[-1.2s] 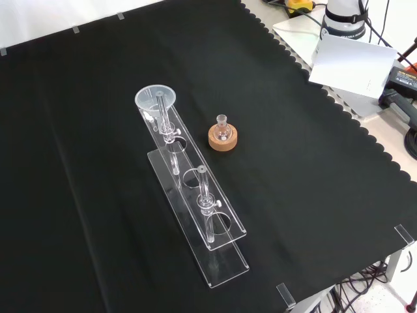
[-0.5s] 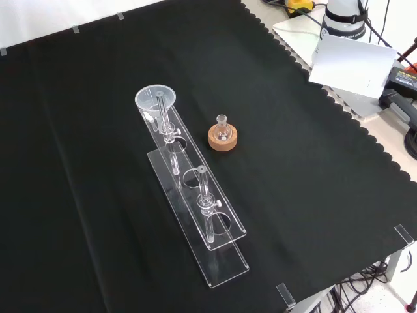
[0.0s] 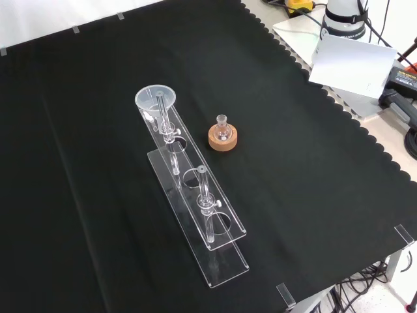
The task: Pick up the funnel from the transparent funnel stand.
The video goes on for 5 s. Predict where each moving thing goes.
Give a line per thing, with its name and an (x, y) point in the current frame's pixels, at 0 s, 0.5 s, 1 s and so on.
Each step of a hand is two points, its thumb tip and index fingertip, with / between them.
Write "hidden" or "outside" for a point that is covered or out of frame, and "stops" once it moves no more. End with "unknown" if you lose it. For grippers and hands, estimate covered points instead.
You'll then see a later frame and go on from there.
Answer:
five-fingered robot hand: outside outside outside outside (179, 63)/(126, 53) (185, 84)/(125, 75) (189, 99)/(126, 94) (192, 103)/(128, 103) (192, 104)/(128, 106) (191, 105)/(128, 109) (191, 106)/(127, 111)

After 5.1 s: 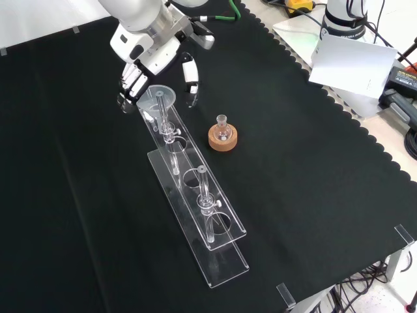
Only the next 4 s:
translucent plastic funnel: (155, 102) (155, 102) (155, 102) (155, 101) (155, 101) (157, 100) (158, 100) (160, 95) (162, 80)
five-fingered robot hand: (191, 106)/(127, 112) (189, 102)/(126, 107) (188, 106)/(124, 112) (187, 110)/(125, 115) (186, 112)/(126, 117) (184, 107)/(123, 111) (184, 108)/(127, 112) (183, 104)/(134, 104) (185, 91)/(134, 85)

